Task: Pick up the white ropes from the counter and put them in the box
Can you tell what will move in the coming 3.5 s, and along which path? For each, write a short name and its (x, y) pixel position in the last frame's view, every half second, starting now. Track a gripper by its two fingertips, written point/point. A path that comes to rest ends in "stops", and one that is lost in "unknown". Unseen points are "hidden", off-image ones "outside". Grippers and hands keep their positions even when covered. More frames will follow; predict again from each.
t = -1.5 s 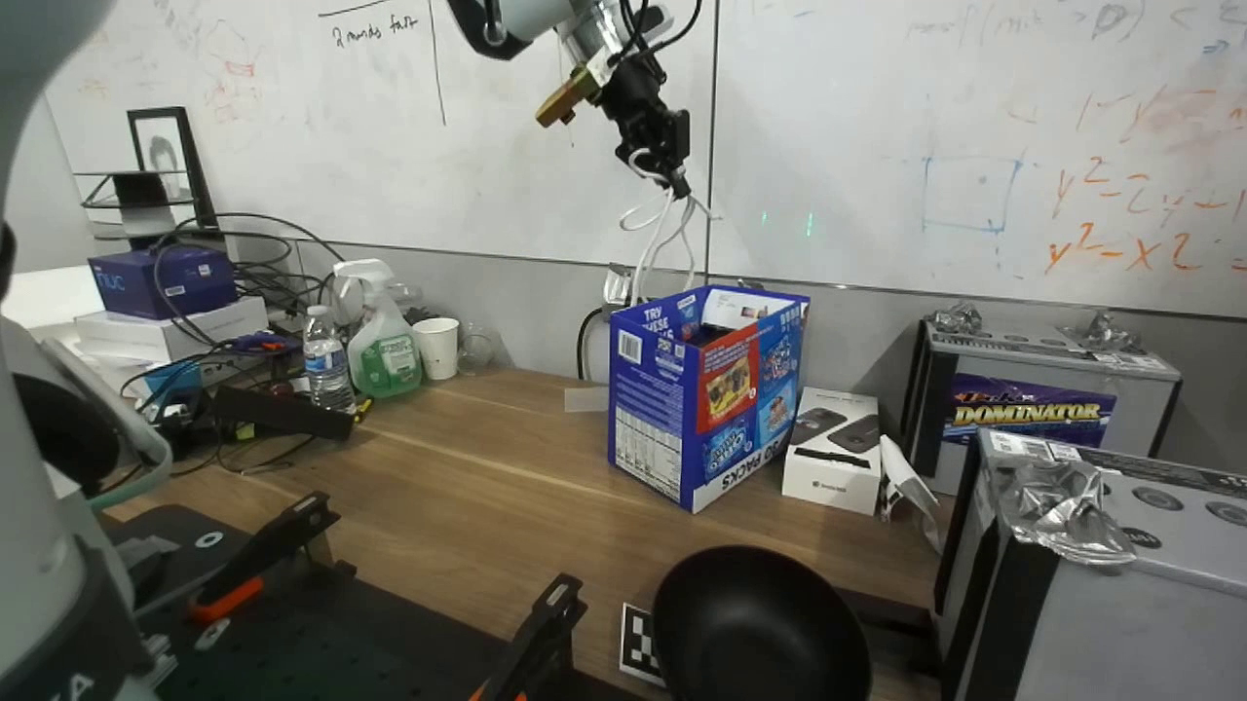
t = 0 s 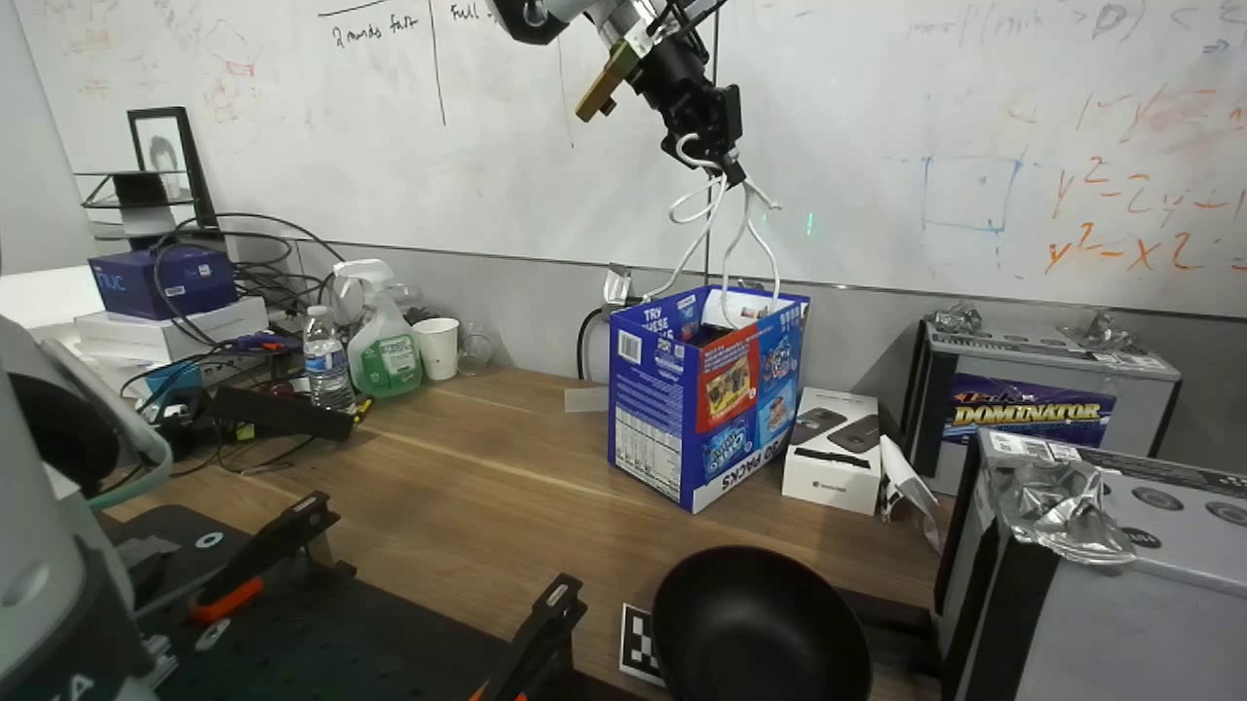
white ropes: (723, 230) (718, 256) (713, 281) (709, 302) hidden hidden hidden hidden
gripper: (742, 181)/(734, 186) (754, 212)/(746, 217) (741, 253)/(733, 257) (732, 276)/(722, 280) (736, 272)/(703, 284) (722, 241)/(666, 261) (630, 207)/(558, 214) (538, 160)/(447, 159)

